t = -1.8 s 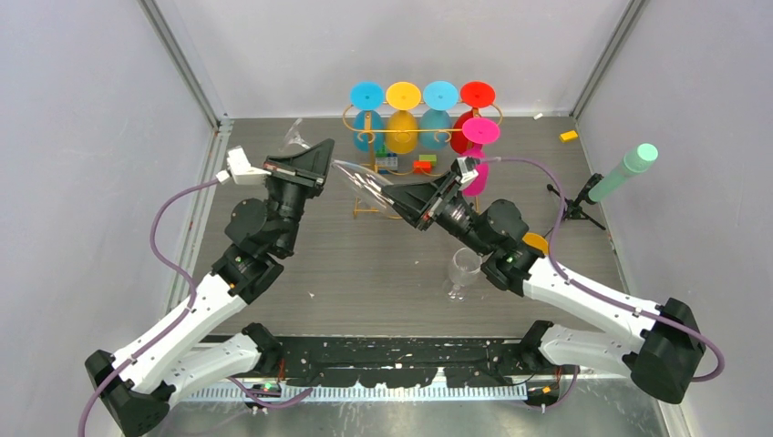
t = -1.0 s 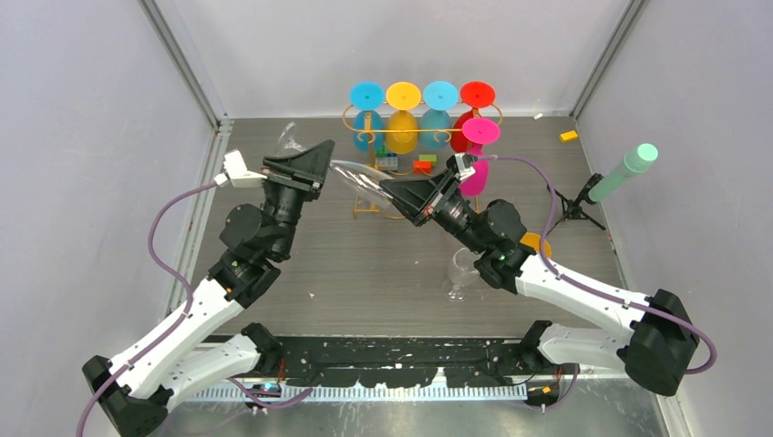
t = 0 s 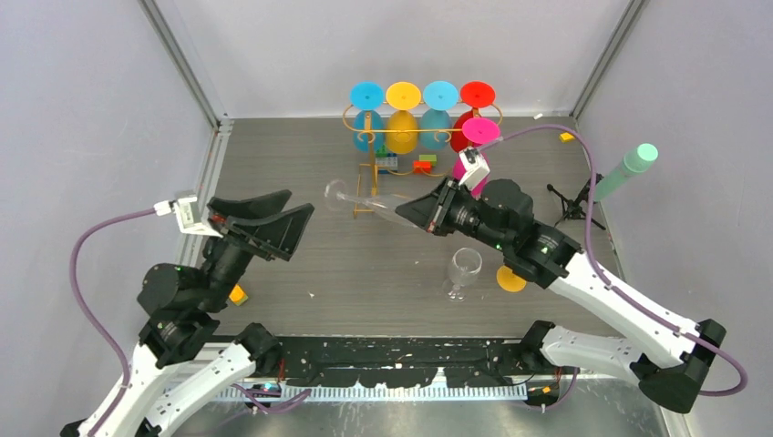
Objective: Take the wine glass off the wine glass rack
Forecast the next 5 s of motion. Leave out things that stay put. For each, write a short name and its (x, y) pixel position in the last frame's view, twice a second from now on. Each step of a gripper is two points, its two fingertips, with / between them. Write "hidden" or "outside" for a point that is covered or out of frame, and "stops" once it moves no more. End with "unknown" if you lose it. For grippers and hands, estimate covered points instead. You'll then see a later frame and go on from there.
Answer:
clear champagne flute: (380, 206) (408, 241) (424, 262) (421, 263) (418, 267) (417, 272) stops
robot's left gripper: (292, 190)/(313, 202) (297, 198)/(327, 209) (285, 200)/(318, 211) (283, 203)/(317, 213) (282, 203)/(316, 214) (280, 203)/(314, 212) (279, 203)/(313, 212) (282, 204)/(315, 212) (307, 206)/(341, 213) (314, 208)/(349, 214) (317, 212)/(350, 216)
robot's right gripper: (399, 210)/(400, 210) (429, 248)/(430, 248) (423, 265)/(425, 264) (422, 267)/(423, 267) (418, 270)/(420, 269) (415, 272)/(424, 266) (409, 266)/(424, 255) (418, 215)/(449, 203) (472, 136)/(503, 144) (493, 115)/(513, 130) (485, 125)/(496, 137)

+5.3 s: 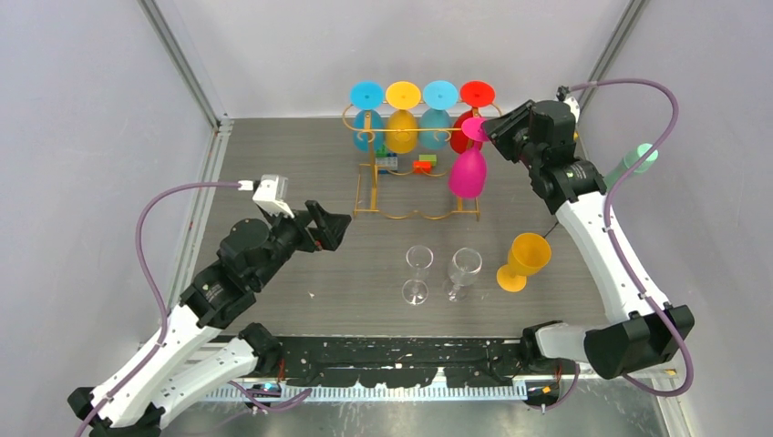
pink wine glass: (471, 161) (484, 159) (489, 158) (479, 157) (476, 162) (475, 170) (468, 178) (440, 172) (437, 167) (434, 170) (413, 168)
robot's left gripper: (315, 212)/(348, 215) (301, 213)/(334, 210) (298, 212)/(330, 208) (298, 212)/(330, 208) (304, 213)/(336, 210) (306, 213)/(338, 210) (312, 214)/(344, 211) (345, 215)/(369, 214) (400, 198)/(410, 195) (413, 190)/(413, 188) (406, 185)/(406, 185)
robot's right gripper: (487, 125)/(492, 132) (492, 122)/(493, 123) (492, 123)/(492, 123) (483, 123)/(483, 123) (485, 131)/(485, 131) (483, 138)/(483, 138) (481, 149)/(481, 149) (458, 139)/(458, 139) (466, 136)/(466, 136) (471, 137)/(471, 137) (474, 135)/(469, 140)

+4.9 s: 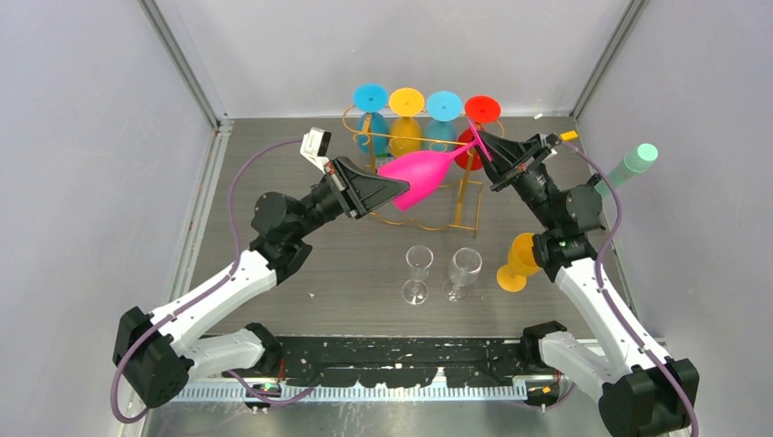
pink wine glass: (426, 171) (377, 160) (323, 191) (323, 241) (350, 271) (357, 276) stops
robot's left gripper: (408, 184)/(408, 184) (370, 181)/(370, 182) (314, 215)/(315, 215) (332, 246)/(333, 246) (361, 277)/(362, 277) (367, 282)/(370, 284) (371, 275)/(382, 282) (358, 245)/(385, 261) (335, 224)/(369, 244) stops
robot's right gripper: (473, 136)/(473, 136) (471, 142)/(457, 163) (477, 147)/(473, 166) (478, 158)/(478, 177) (482, 165)/(484, 184) (485, 168)/(488, 186) (486, 169)/(489, 187) (494, 150)/(503, 168) (493, 118)/(508, 133) (506, 103)/(520, 119) (492, 105)/(498, 115)

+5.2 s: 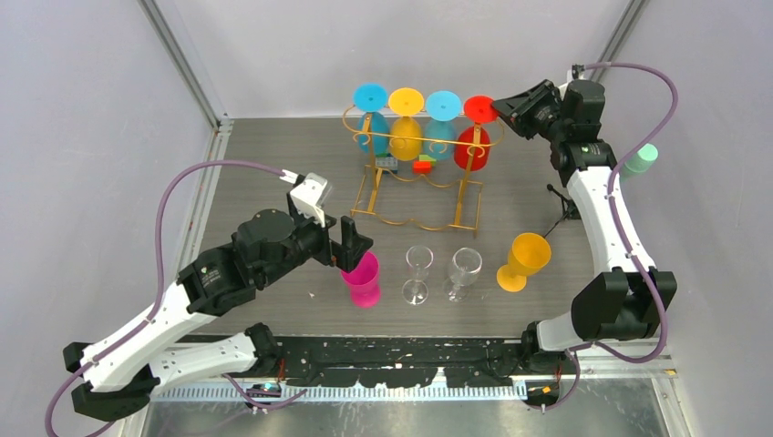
red wine glass: (475, 134) (484, 125) (481, 111) (492, 97) (518, 83) (503, 121) (474, 148) (464, 150) (451, 154) (441, 157) (374, 157)
robot's left gripper: (336, 220)/(371, 239) (336, 220)/(371, 238) (331, 219)/(367, 237) (330, 219)/(366, 236) (335, 218)/(370, 234) (375, 188)/(396, 185) (420, 169)/(420, 158) (428, 164)/(421, 156) (427, 164)/(424, 161) (424, 164)/(424, 164) (362, 164)/(363, 164)
robot's right gripper: (494, 105)/(496, 109) (497, 97)/(497, 97) (499, 85)/(499, 85) (508, 75)/(508, 75) (551, 51)/(551, 51) (547, 104)/(547, 104) (525, 124)/(525, 124) (519, 122)/(519, 122) (509, 122)/(509, 122) (513, 121)/(494, 136) (509, 129)/(492, 149)

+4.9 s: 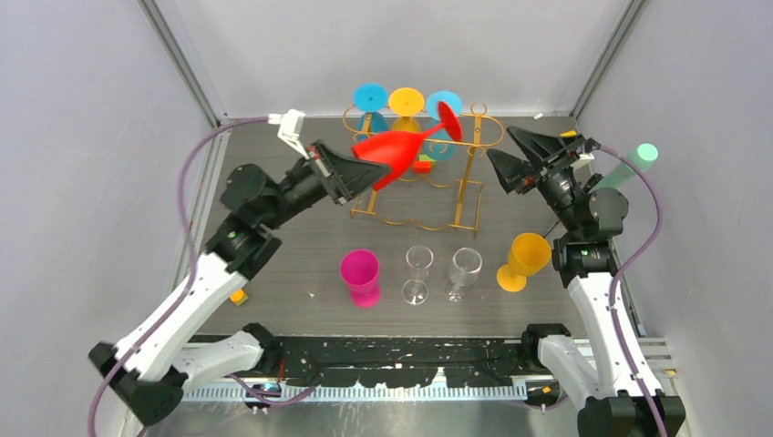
red wine glass: (401, 148) (305, 179) (300, 252) (306, 272) (312, 279) stops
robot's left gripper: (387, 165)/(388, 165) (305, 199)/(306, 198) (311, 256)/(312, 256) (317, 278)/(318, 278) (318, 280)/(326, 283) (308, 247)/(334, 256) (303, 216)/(338, 227) (308, 204)/(344, 213) stops
robot's right gripper: (511, 128)/(491, 148) (506, 134)/(496, 154) (504, 141)/(498, 161) (505, 141)/(498, 161) (505, 143)/(498, 163) (506, 143)/(504, 163) (494, 129)/(498, 146) (453, 109)/(462, 123) (451, 106)/(459, 118) (449, 110)/(451, 113) (451, 108)/(451, 108)

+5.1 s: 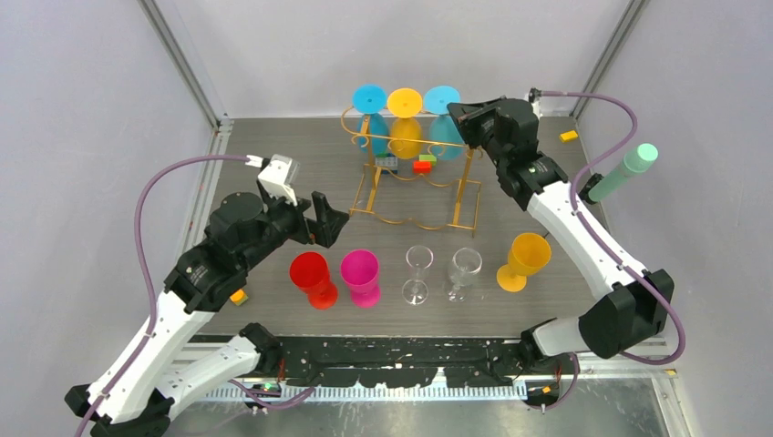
light blue wine glass: (444, 123) (441, 100) (445, 88) (450, 75) (454, 62) (440, 111) (434, 127) (421, 129) (409, 132) (362, 126) (303, 118)
robot's left gripper: (311, 202)/(347, 214) (309, 201)/(345, 213) (312, 201)/(348, 213) (314, 190)/(349, 196) (339, 156)/(365, 149) (378, 143)/(394, 132) (387, 142)/(395, 130) (392, 142)/(389, 133) (386, 138)/(385, 137) (383, 130)/(383, 130) (292, 134)/(293, 134)
robot's right gripper: (451, 108)/(451, 108) (451, 86)/(451, 86) (441, 76)/(441, 76) (435, 40)/(435, 40) (484, 61)/(484, 61) (474, 120)/(474, 120) (485, 122)/(485, 122) (477, 123)/(477, 123) (473, 124)/(473, 125) (464, 123)/(444, 141) (455, 135)/(440, 154)

